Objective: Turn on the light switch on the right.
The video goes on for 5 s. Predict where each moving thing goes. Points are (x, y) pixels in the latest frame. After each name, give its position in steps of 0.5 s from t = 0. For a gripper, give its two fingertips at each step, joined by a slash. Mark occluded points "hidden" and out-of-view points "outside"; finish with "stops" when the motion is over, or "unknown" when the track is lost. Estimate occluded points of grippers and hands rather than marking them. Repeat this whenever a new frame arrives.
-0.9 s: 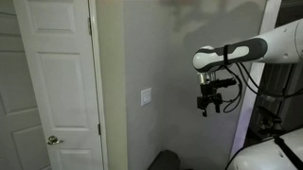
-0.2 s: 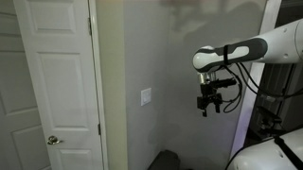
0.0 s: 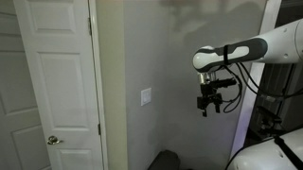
gripper: (218, 113)/(206, 116) (218, 113)/(206, 116) (214, 112)/(202, 115) (198, 109)/(192, 112) (181, 106)/(180, 107) (170, 105)/(170, 105) (161, 101)/(161, 101) (155, 98)/(155, 98) (153, 97)/(153, 97) (152, 96)/(152, 96) (150, 96)/(150, 96)

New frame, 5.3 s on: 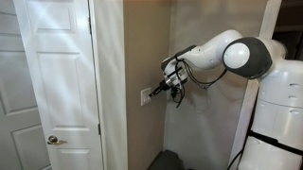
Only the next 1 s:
gripper: (150, 96)/(150, 96) (157, 100)/(157, 100) (163, 101)/(162, 101)

